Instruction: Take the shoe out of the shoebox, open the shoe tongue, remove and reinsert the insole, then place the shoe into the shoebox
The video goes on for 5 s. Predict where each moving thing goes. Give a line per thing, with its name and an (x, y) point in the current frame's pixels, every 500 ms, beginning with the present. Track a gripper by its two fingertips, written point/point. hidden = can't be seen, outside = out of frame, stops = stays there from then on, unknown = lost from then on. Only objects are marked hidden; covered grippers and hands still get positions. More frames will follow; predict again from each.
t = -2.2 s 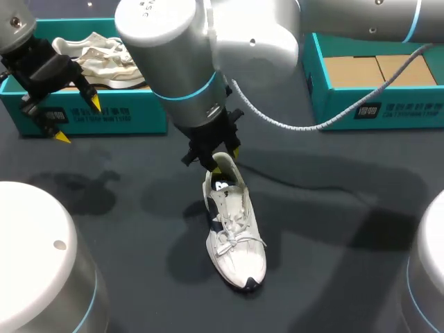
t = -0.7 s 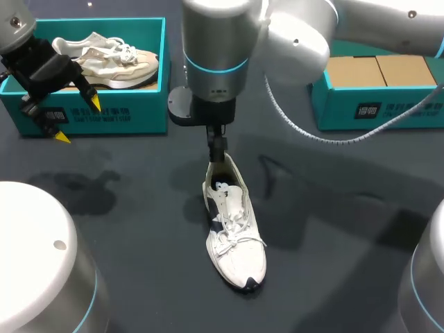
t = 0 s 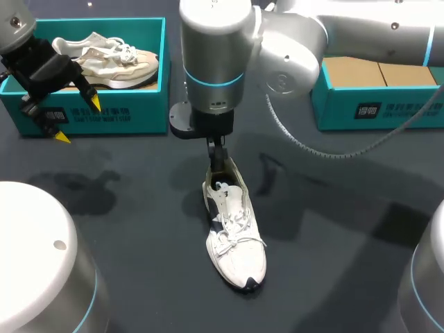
white sneaker: (234, 223) (234, 223) (234, 223) (234, 223) (233, 220) (240, 205) (262, 172) (266, 166) (302, 107) (331, 80) (362, 67)
robot's right gripper: (216, 172)/(212, 141) (218, 179)/(212, 149) (221, 181)/(215, 156) (219, 177)/(216, 165) (218, 176)/(217, 171) (223, 155)/(222, 150) (243, 119)/(242, 113) (249, 111)/(248, 105) (284, 62)/(283, 57) (312, 41)/(311, 35) (342, 29)/(341, 23)

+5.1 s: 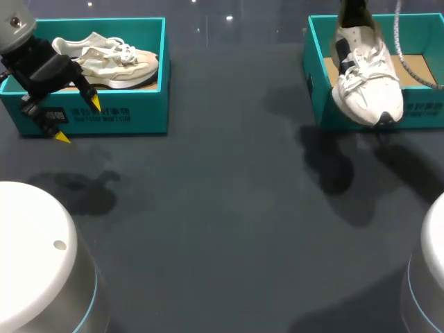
white sneaker: (366, 65) (401, 47) (405, 43) (404, 40) (398, 37) (391, 34) (391, 30) (395, 31) (401, 43) (400, 58) (398, 60)
robot's right gripper: (349, 24)/(348, 18) (381, 8)/(379, 3) (389, 4)/outside (407, 10)/(408, 6) (424, 22)/(428, 17) (429, 19)/(434, 16) outside outside outside outside outside

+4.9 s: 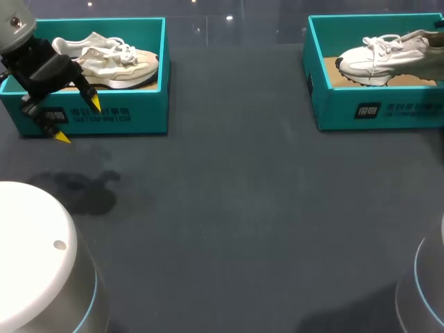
white sneaker: (399, 59) (394, 69) (390, 79) (389, 84) (387, 89) stops
robot's right gripper: outside outside outside (441, 86)/outside (436, 92)/(442, 91) (434, 95)/(441, 94) (432, 95)/outside (427, 89)/outside (425, 81)/outside (426, 64)/outside (422, 56)/outside

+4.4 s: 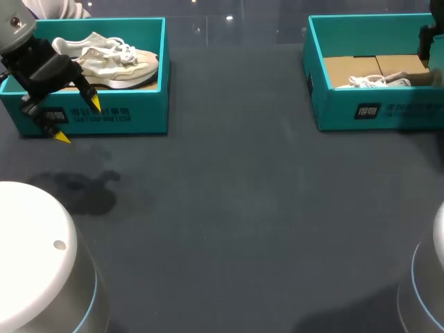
robot's left gripper: (95, 113)/(69, 141) (95, 113)/(69, 141) (95, 113)/(69, 141) (95, 113)/(69, 141) (95, 113)/(69, 141) (95, 113)/(69, 141) (95, 113)/(69, 141) (91, 114)/(66, 142) (86, 103)/(61, 130) (76, 100)/(52, 127) (67, 87)/(48, 114)
robot's right gripper: (426, 67)/outside (424, 56)/outside (416, 58)/outside (415, 62)/outside (407, 74)/outside (398, 85)/(442, 81) (401, 89)/outside stops

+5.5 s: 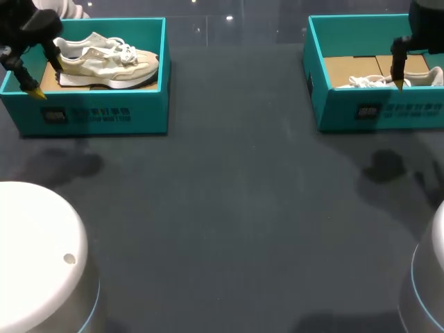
robot's left gripper: (58, 72)/(42, 97) (43, 50)/(14, 71) (41, 44)/(5, 58) (40, 31)/(4, 40) (42, 24)/(6, 32) (50, 29)/(16, 32) (55, 34)/(21, 35) (56, 40)/(24, 40) (62, 43)/(31, 43) (69, 48)/(42, 48) (71, 54)/(47, 53)

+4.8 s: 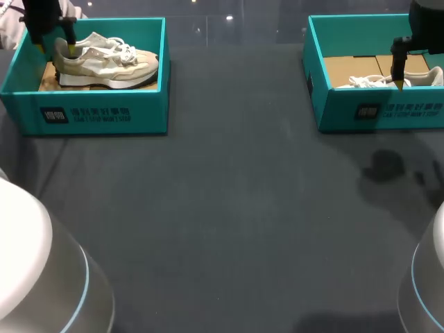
beige and white sneaker: (104, 62) (104, 62) (105, 61) (106, 60) (106, 58) (98, 48) (87, 34) (77, 20) (69, 9) (72, 10) (73, 20)
robot's left gripper: (70, 51)/(46, 51) (72, 58)/(49, 57) (69, 63)/(49, 62) (68, 66)/(52, 65) (61, 63)/(56, 63) (53, 56)/(47, 56) (43, 41)/(37, 41) (32, 26)/(26, 26) (11, 8)/(4, 8) (8, 9)/(0, 8) (4, 21)/outside

